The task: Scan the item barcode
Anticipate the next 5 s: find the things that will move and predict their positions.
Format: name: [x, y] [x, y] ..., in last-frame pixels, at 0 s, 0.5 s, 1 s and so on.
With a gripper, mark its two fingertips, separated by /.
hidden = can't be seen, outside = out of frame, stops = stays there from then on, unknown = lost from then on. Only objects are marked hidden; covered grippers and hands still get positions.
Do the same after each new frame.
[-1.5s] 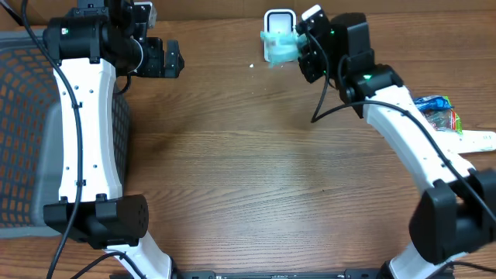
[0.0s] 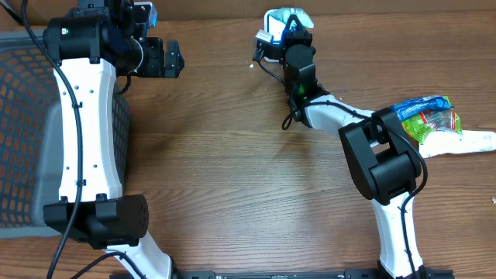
light teal packet: [293, 19] [295, 16] [297, 14] [295, 11] [294, 12] [289, 26] [261, 78] [292, 91] [404, 85] [461, 120] [453, 125]
blue snack bar wrapper: [411, 110] [411, 110] [411, 110] [411, 110] [411, 110] [411, 110] [411, 110] [411, 110] [411, 110] [410, 109] [403, 101]
robot's right gripper: [293, 21]/[293, 21] [291, 24]/[291, 24] [297, 19]/[297, 19] [293, 12]/[293, 12] [293, 17]/[293, 17] [291, 24]/[291, 24] [268, 59]/[268, 59] [283, 108]/[283, 108] [454, 93]/[454, 93] [467, 118]/[469, 141] [453, 91]/[462, 125]

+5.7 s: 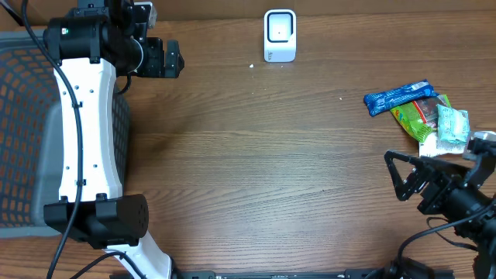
robot's left gripper: [139, 66]/[181, 65] [139, 66]/[181, 65] [139, 66]/[181, 65] [139, 66]/[181, 65] [139, 66]/[181, 65] [139, 66]/[181, 65] [139, 66]/[181, 65] [145, 90]/[187, 91] [145, 143]/[188, 147] [153, 153]/[194, 158] [149, 160]/[191, 167]
robot's right gripper: [386, 154]/[418, 157] [401, 153]/[445, 158] [373, 142]/[416, 130] [350, 165]/[390, 154] [356, 162]/[397, 153] stops

